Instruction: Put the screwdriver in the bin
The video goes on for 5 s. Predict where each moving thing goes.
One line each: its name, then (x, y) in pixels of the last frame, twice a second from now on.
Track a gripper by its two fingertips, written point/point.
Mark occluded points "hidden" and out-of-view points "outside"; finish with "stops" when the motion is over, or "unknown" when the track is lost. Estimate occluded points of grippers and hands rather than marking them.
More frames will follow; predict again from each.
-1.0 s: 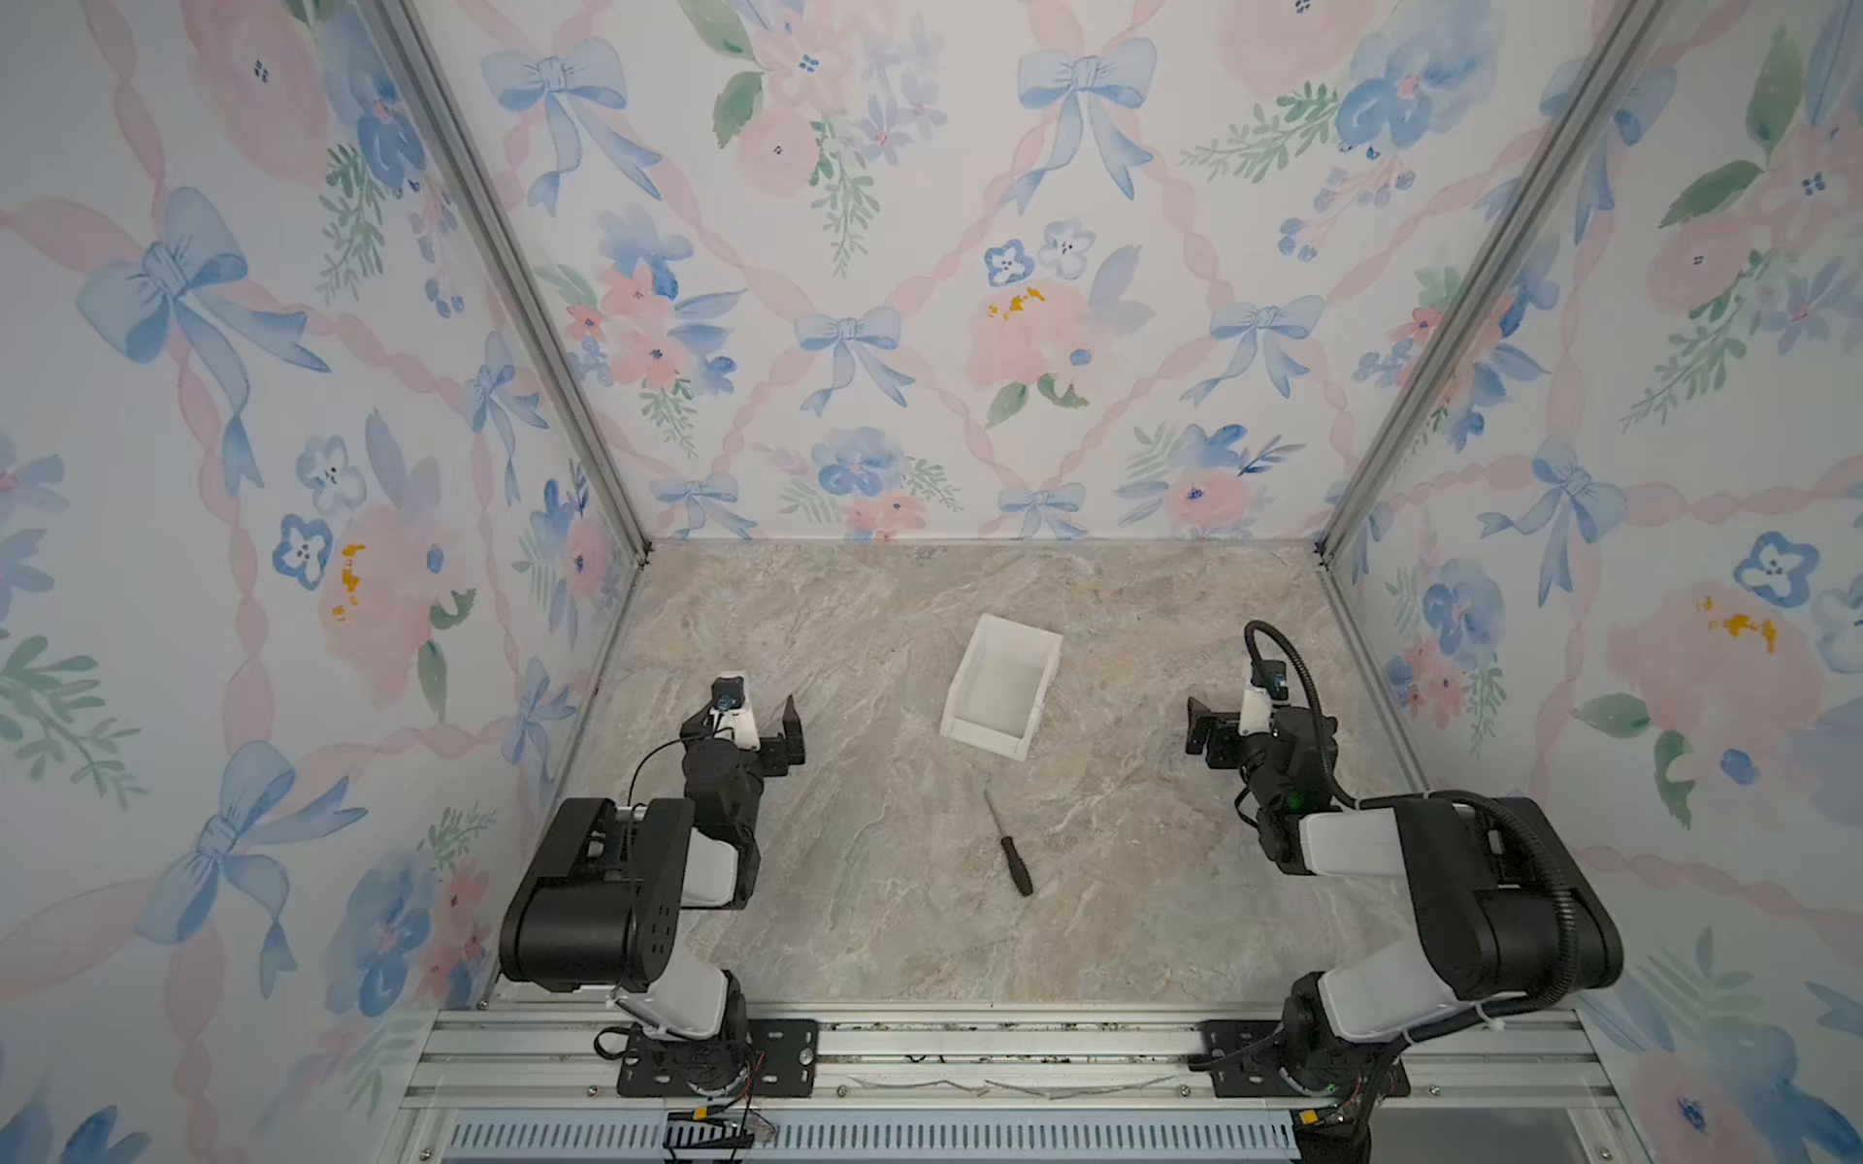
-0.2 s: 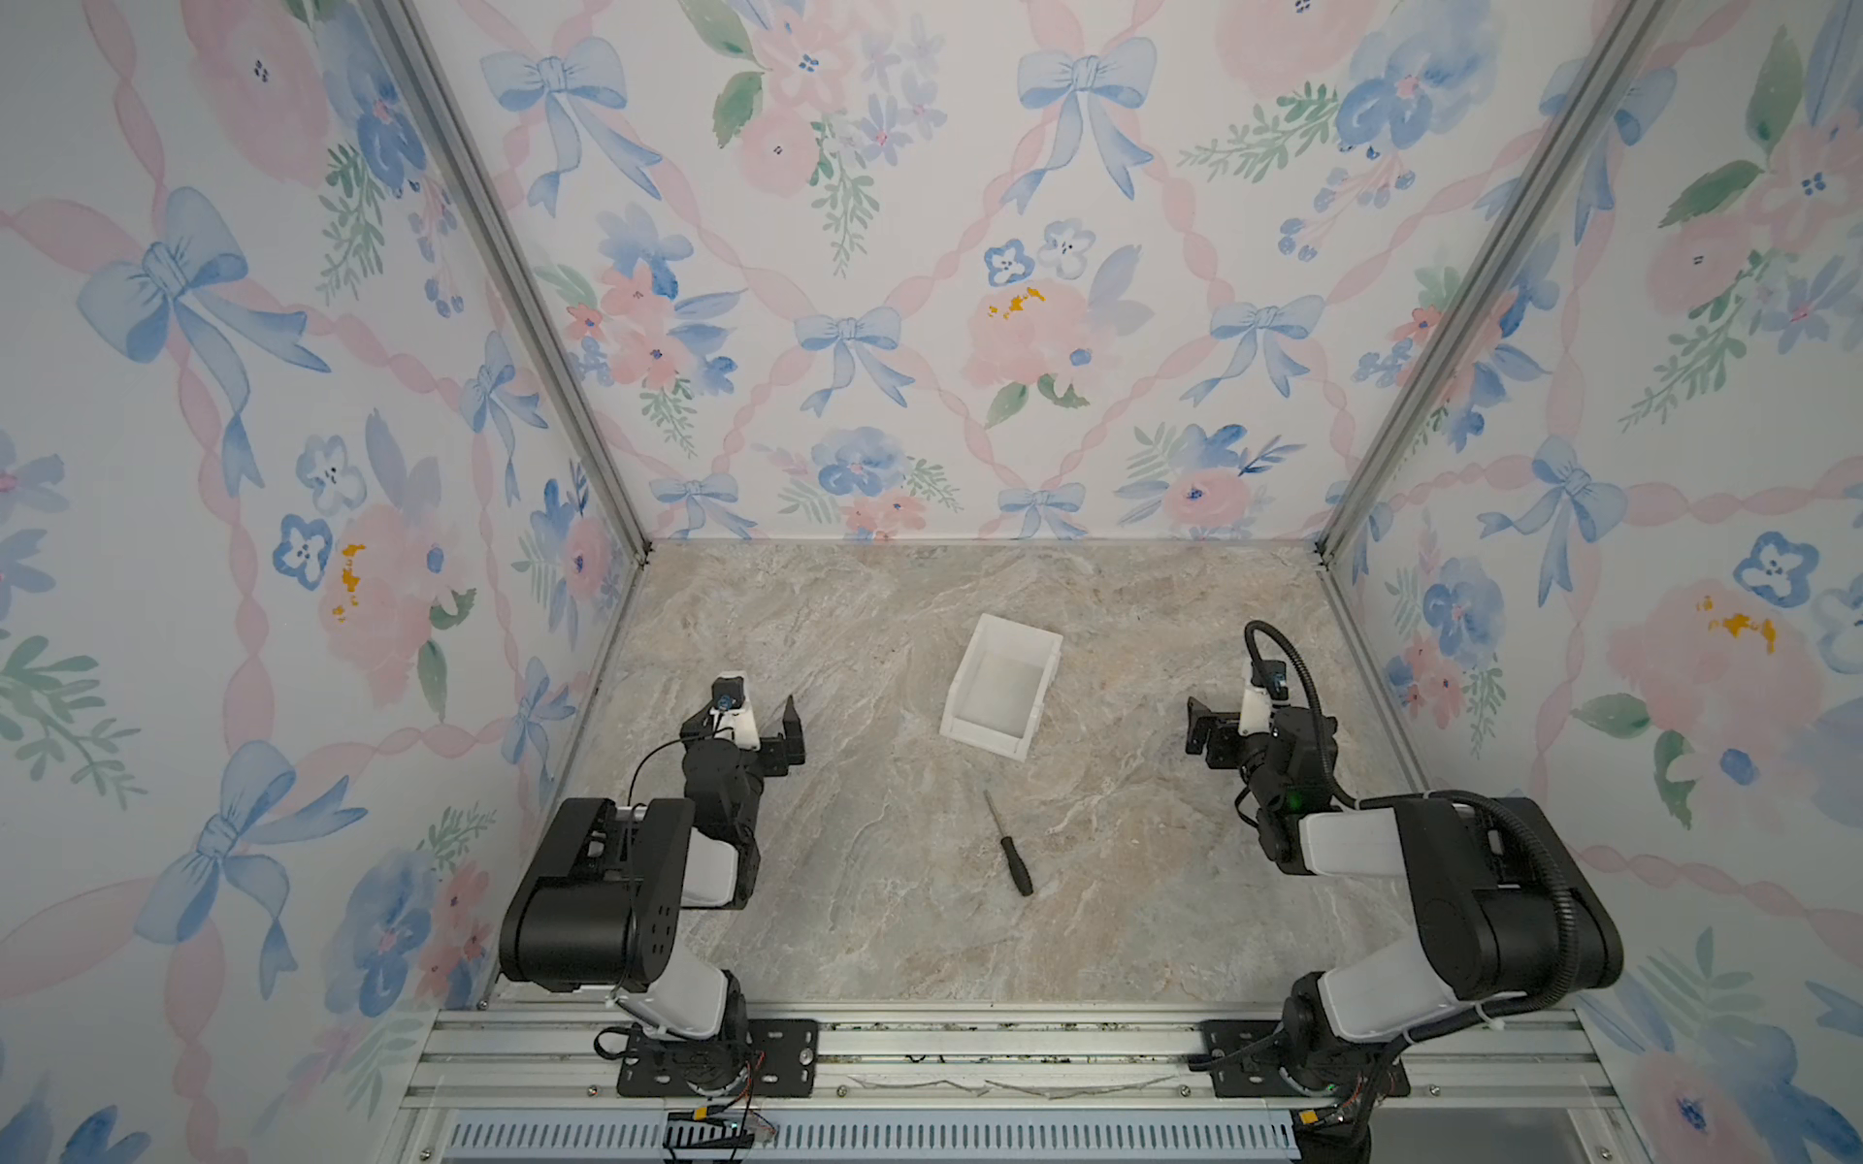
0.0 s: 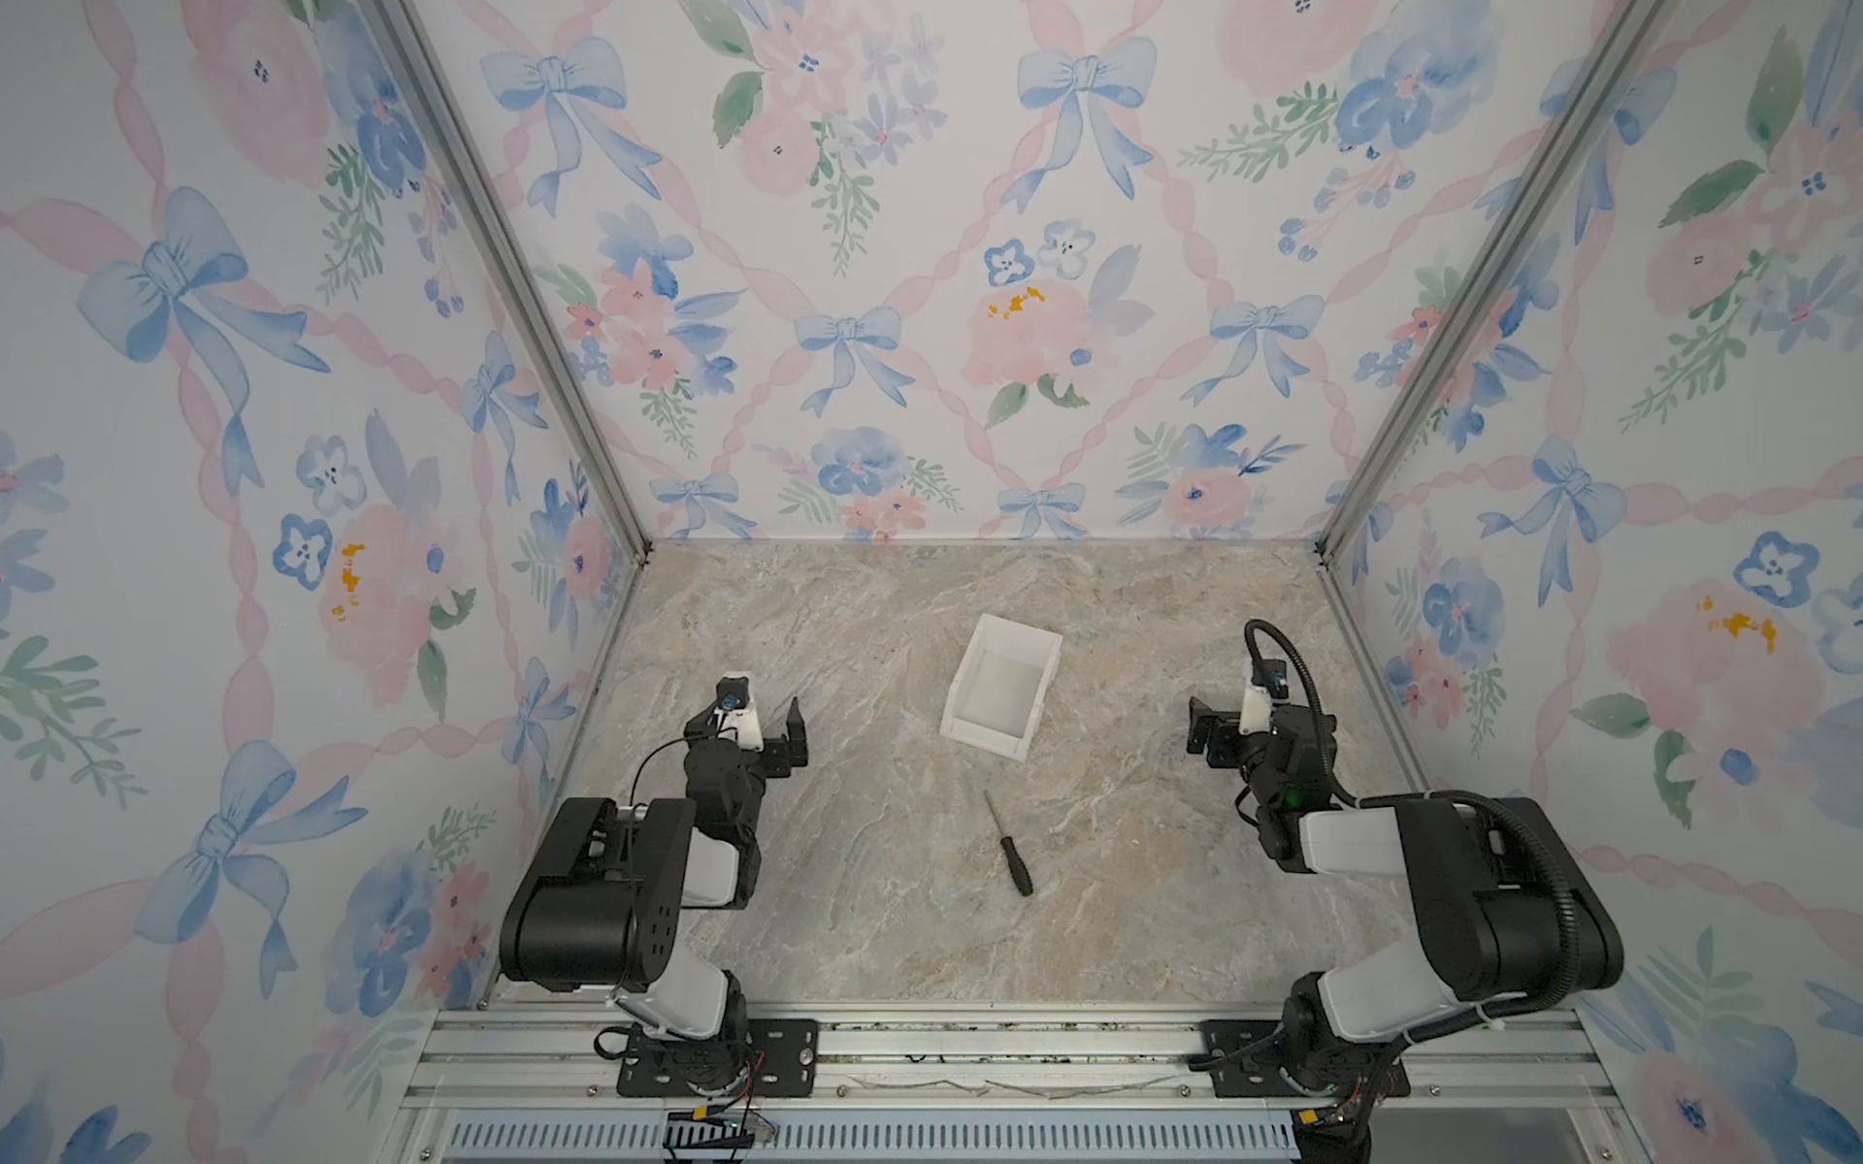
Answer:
black-handled screwdriver: (1010, 853) (1010, 853) (1010, 853) hidden hidden hidden (1035, 705) (1010, 684) (997, 685) stops
left gripper: (795, 698)/(719, 698) (820, 646)/(754, 639) (837, 676)/(773, 663) (839, 697)/(775, 683) (831, 698)/(767, 686) (832, 687)/(768, 675) (845, 681)/(781, 669) stops
right gripper: (1193, 698)/(1263, 701) (1090, 719)/(1153, 711) (1018, 829)/(1070, 815) (997, 869)/(1039, 857) (1005, 868)/(1027, 861) (1017, 835)/(1034, 829) (1029, 708)/(1046, 702) (1001, 685)/(1019, 680) (989, 688)/(1006, 686) stops

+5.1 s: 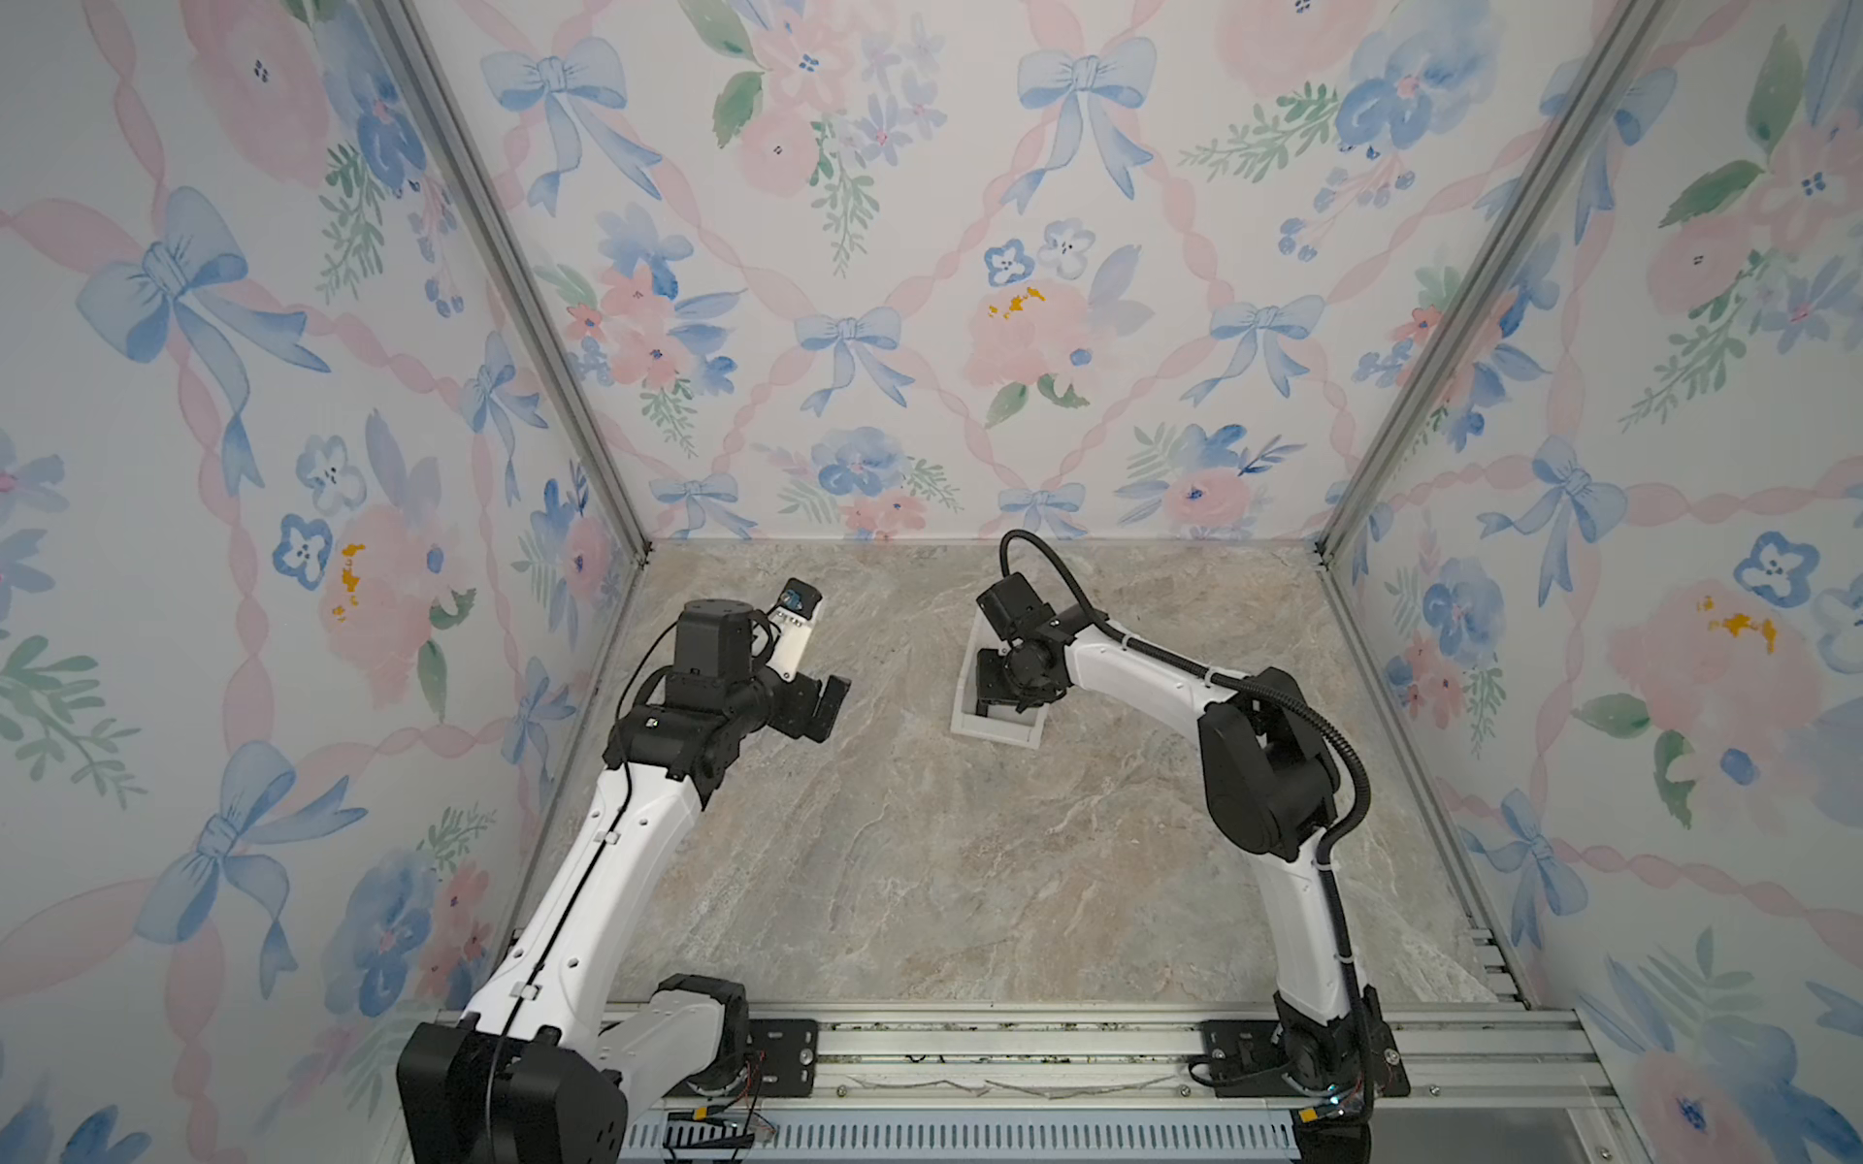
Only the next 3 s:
left gripper: (847, 681)/(783, 669) (848, 674)/(784, 664) (827, 655)/(763, 652) (807, 692)/(739, 690) (798, 702)/(727, 702) stops
right gripper: (975, 690)/(1004, 690) (1000, 657)/(1051, 656) (1095, 681)/(1156, 678) (1201, 692)/(1263, 699) (1225, 706)/(1290, 714) (1212, 702)/(1280, 707) (1196, 695)/(1266, 698)

